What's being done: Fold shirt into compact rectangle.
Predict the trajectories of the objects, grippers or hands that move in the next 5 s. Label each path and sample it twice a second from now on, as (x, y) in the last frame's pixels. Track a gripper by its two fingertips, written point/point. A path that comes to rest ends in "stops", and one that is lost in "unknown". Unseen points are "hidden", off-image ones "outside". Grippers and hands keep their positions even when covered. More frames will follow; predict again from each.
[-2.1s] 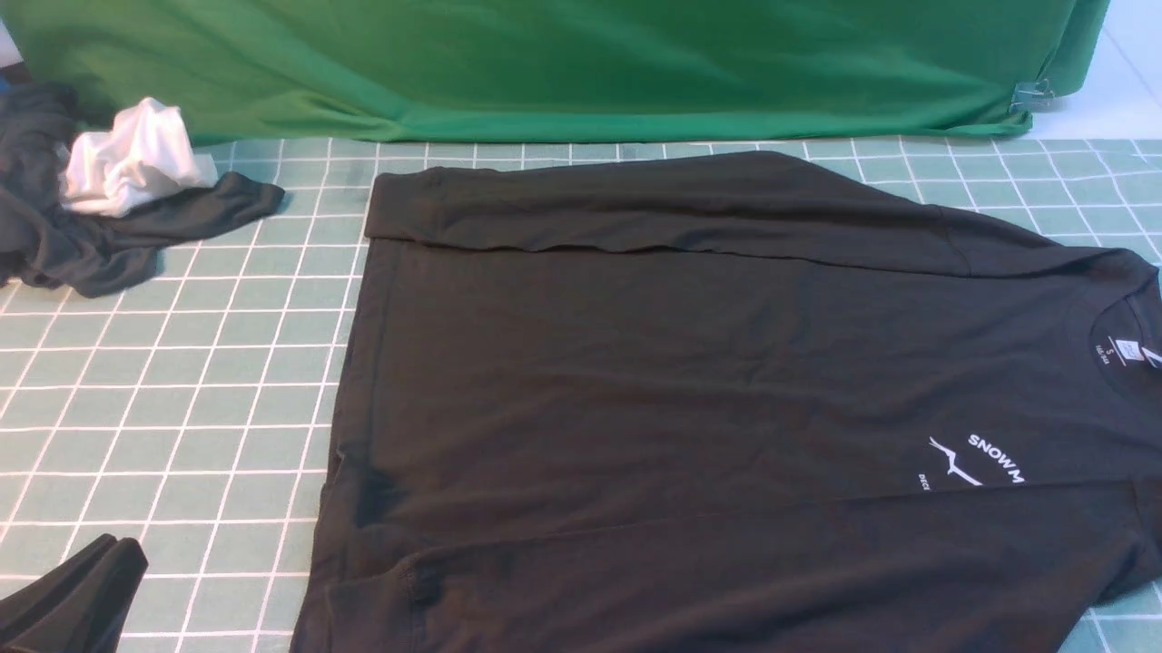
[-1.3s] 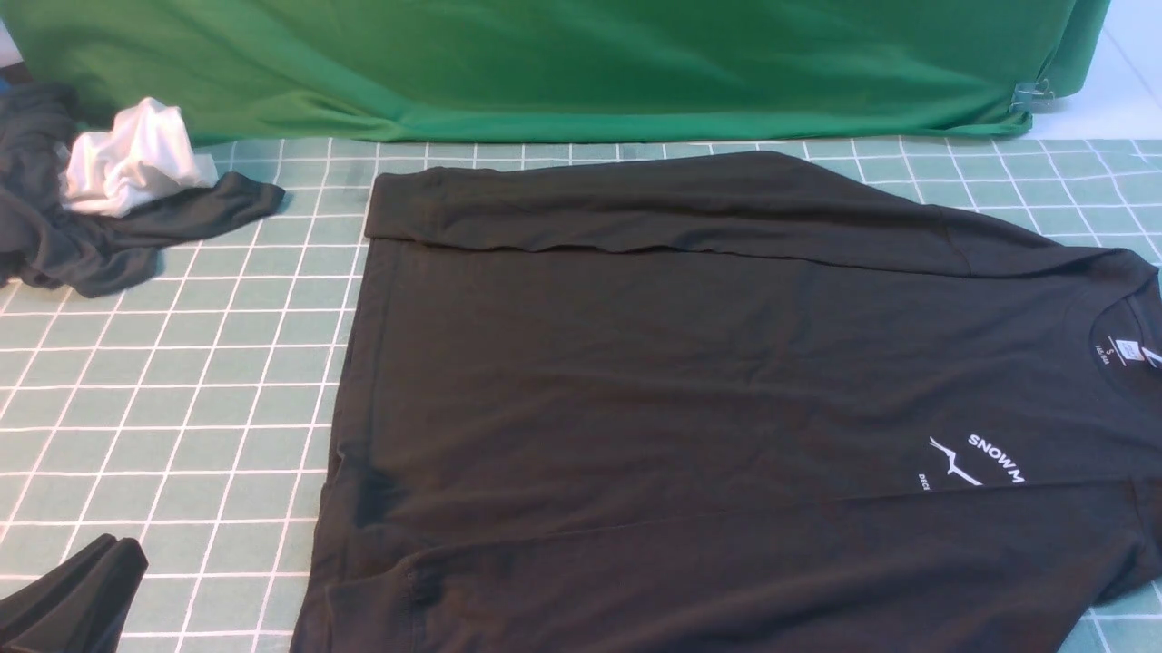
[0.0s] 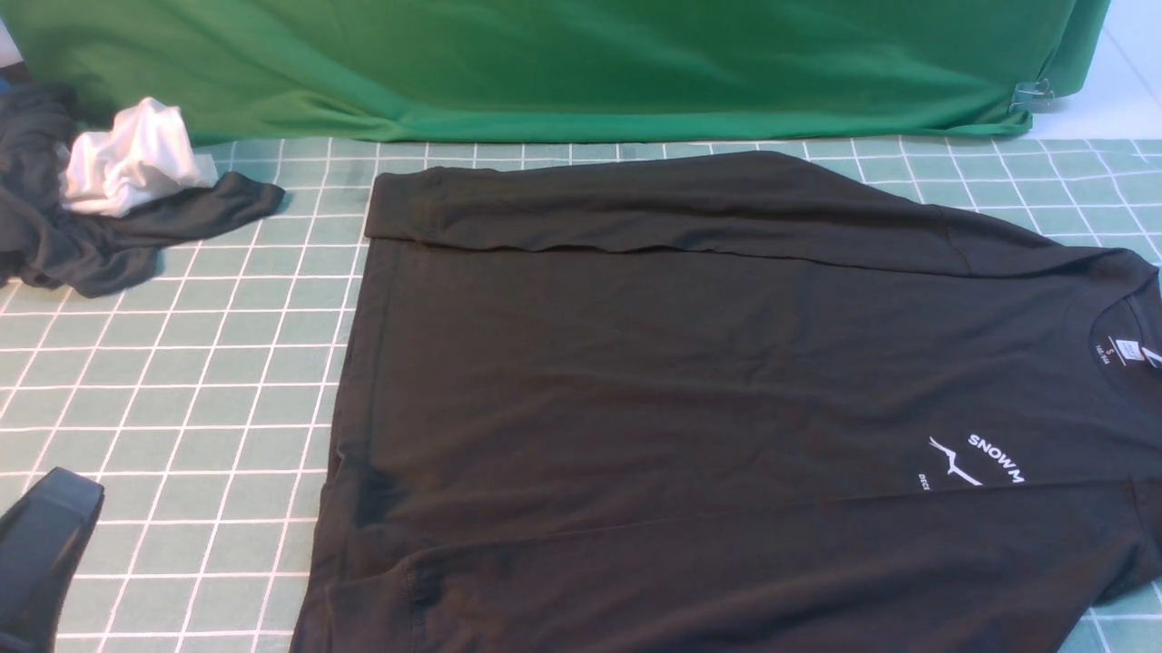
robot's left gripper: (75, 492)/(75, 491) outside (260, 568)/(263, 568) (327, 613)/(361, 607) (335, 610)/(370, 602) (351, 557)/(353, 557) (366, 243)/(368, 242) (363, 275)/(386, 261) (381, 222)/(426, 190) (364, 186)/(409, 164) (385, 207)/(423, 184)

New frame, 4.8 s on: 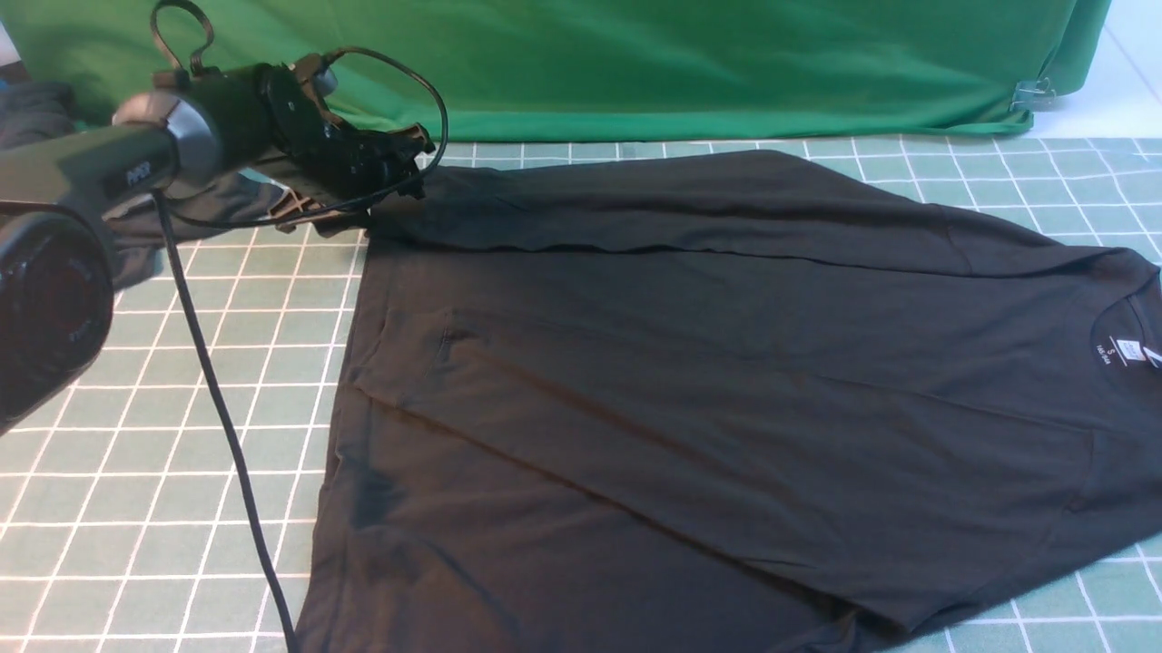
robot's left gripper: (376, 216)/(418, 193) (398, 205)/(438, 187) (373, 237)/(414, 228) (399, 212)/(431, 202) (415, 222)/(418, 221) (404, 142)/(407, 141) (384, 362)/(387, 361) (331, 436)/(378, 429) (257, 553)/(333, 541) outside outside

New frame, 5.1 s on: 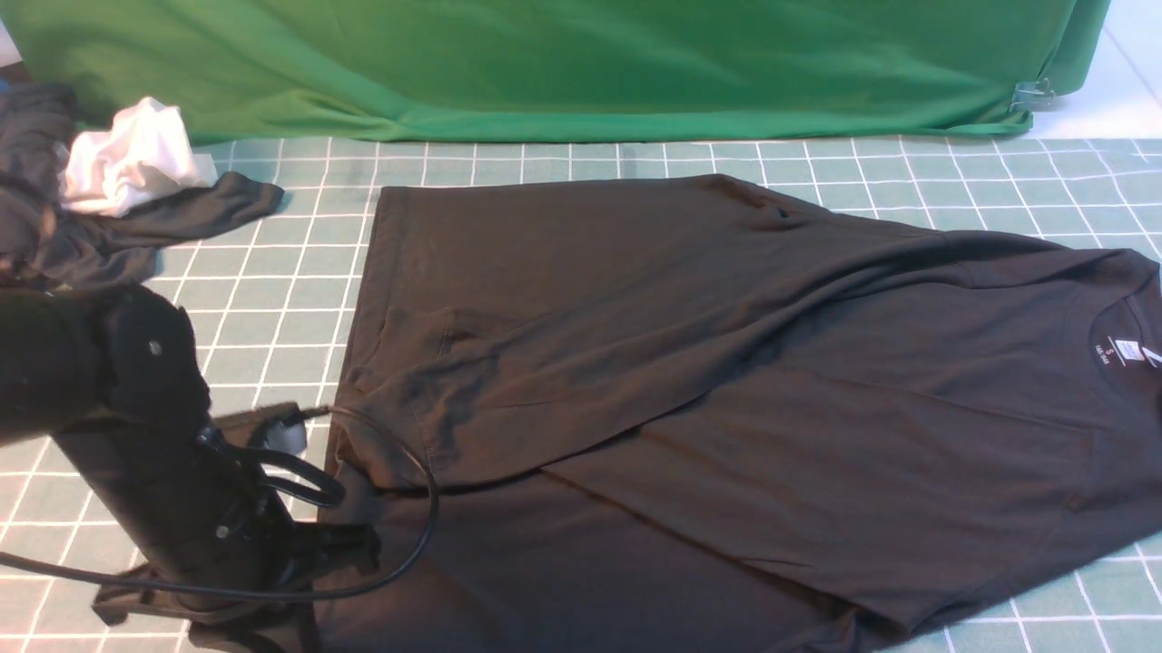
dark long-sleeve shirt: (732, 421) (732, 421) (732, 421) (732, 421) (732, 421) (732, 421) (732, 421) (737, 443) (743, 464) (748, 472) (763, 437)
robot's left gripper: outside (276, 636)/(282, 635) outside outside outside (323, 641)/(325, 640) (307, 628)/(309, 628) (290, 597)/(292, 597) (263, 624)/(265, 624) (260, 548)/(262, 548) (332, 410)/(334, 410)
robot's right gripper: outside (954, 609)/(986, 550) (923, 644)/(943, 579) (908, 635)/(931, 571) (901, 630)/(925, 567) (900, 637)/(926, 561) (896, 651)/(913, 574) (904, 616)/(906, 608) outside outside (991, 469)/(995, 464)

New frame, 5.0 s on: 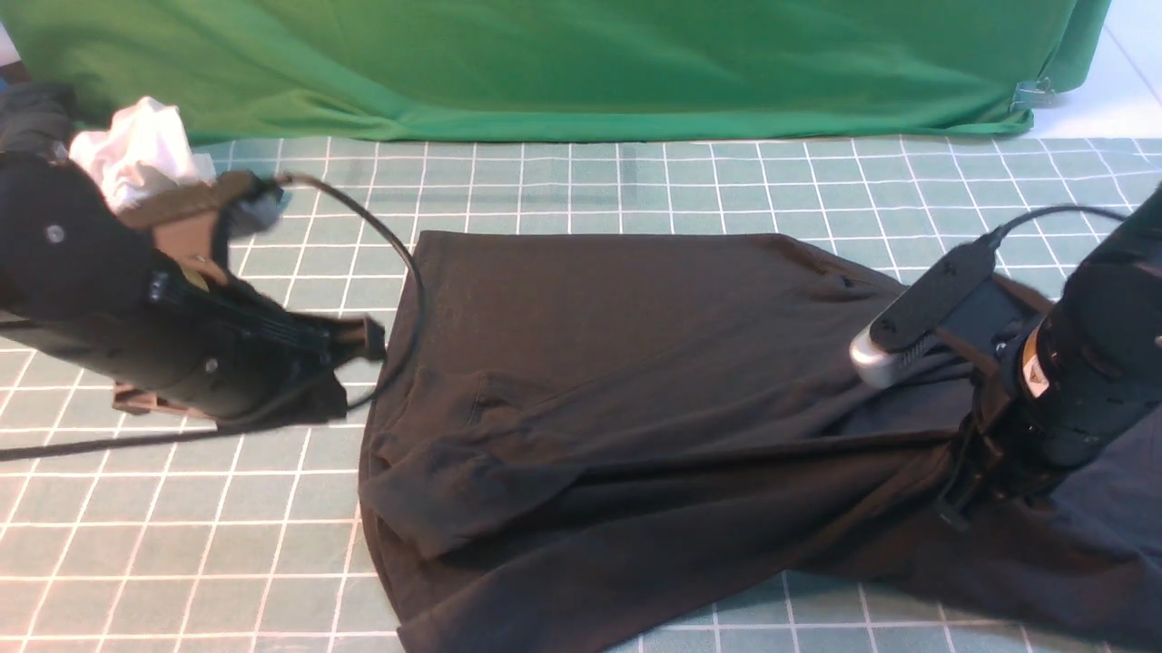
dark long-sleeve shirt: (763, 437) (763, 437) (763, 437) (763, 437) (763, 437) (763, 437) (774, 420) (749, 389) (752, 361) stops
robot's left gripper: (332, 410)/(334, 410) outside outside outside outside outside (446, 447)/(448, 447) (361, 267)/(362, 266) (407, 221)/(409, 220) (406, 204)/(407, 203) (423, 145)/(435, 139)
robot's right gripper: (991, 469)/(995, 464) (987, 476)/(991, 471) (985, 474)/(989, 470) (981, 471)/(986, 466) (980, 469)/(984, 464) (979, 469)/(984, 464) (975, 451)/(979, 446) (923, 335)/(928, 331) (873, 267)/(877, 265) (838, 255)/(858, 243) (890, 132)/(900, 126)

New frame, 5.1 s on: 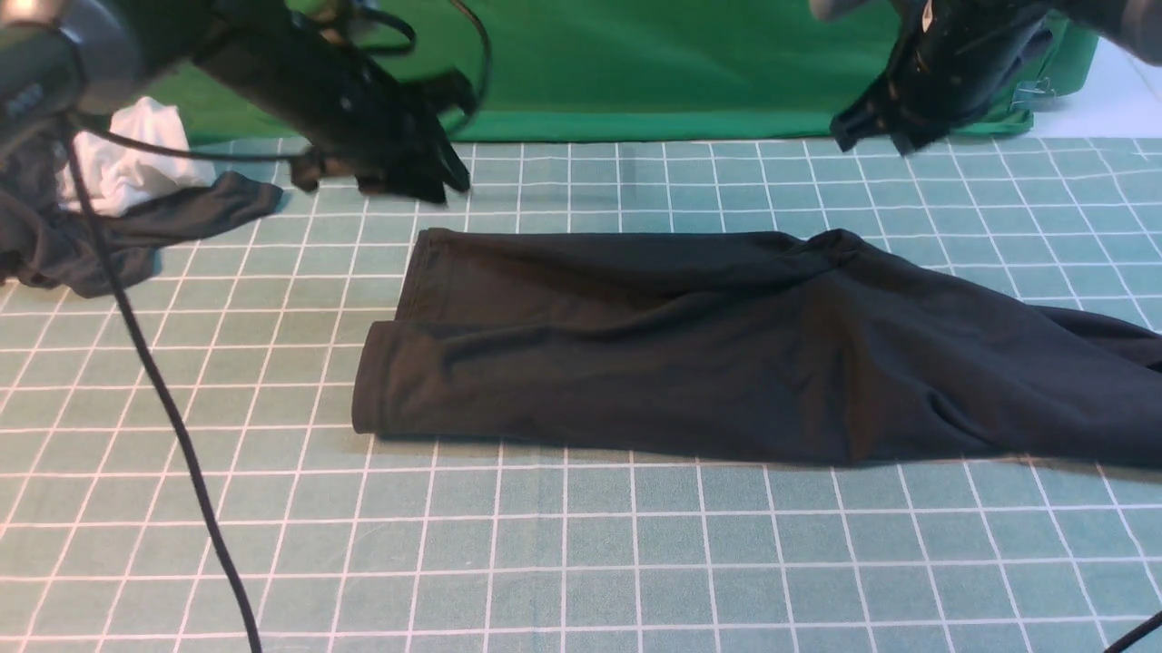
robot's left gripper: (449, 195)/(465, 187) (482, 251)/(501, 245) (429, 65)/(452, 59) (406, 300)/(430, 293) (352, 444)/(378, 441) (327, 276)/(356, 272) (334, 272)/(364, 268) (336, 270)/(367, 265) (339, 267)/(370, 262) (347, 264)/(378, 258) (350, 263)/(381, 257)
robot's right gripper: (904, 153)/(907, 152) (765, 286)/(767, 285) (849, 116)/(851, 115) (1026, 136)/(1028, 135) (1056, 205)/(1058, 204) outside outside outside outside outside outside

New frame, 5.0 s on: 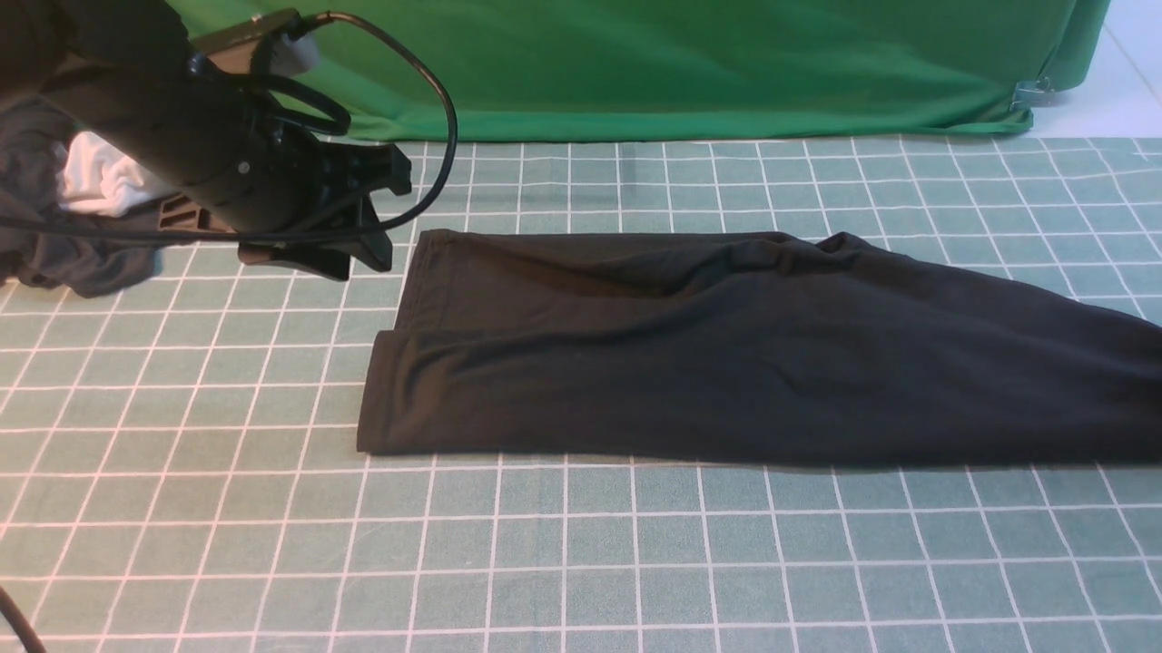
dark long-sleeve shirt: (761, 354) (764, 355) (809, 362) (823, 366) (806, 361) (782, 353) (702, 356) (680, 360) (679, 361) (707, 375) (742, 392)
robot's left gripper: (350, 263)/(381, 257) (347, 280)/(379, 274) (356, 298)/(391, 289) (539, 340)/(553, 337) (485, 405)/(489, 405) (316, 236)/(321, 235) (289, 227)/(294, 226) (294, 229)/(299, 228) (329, 291)/(336, 288) (412, 429)/(461, 422) (401, 428)/(463, 418)
robot's right gripper: outside outside outside outside outside (1115, 173)/(1118, 174) (594, 218)/(597, 218) (466, 301)/(526, 297) (882, 282)/(931, 271) (862, 486)/(933, 478) (900, 491)/(905, 490)

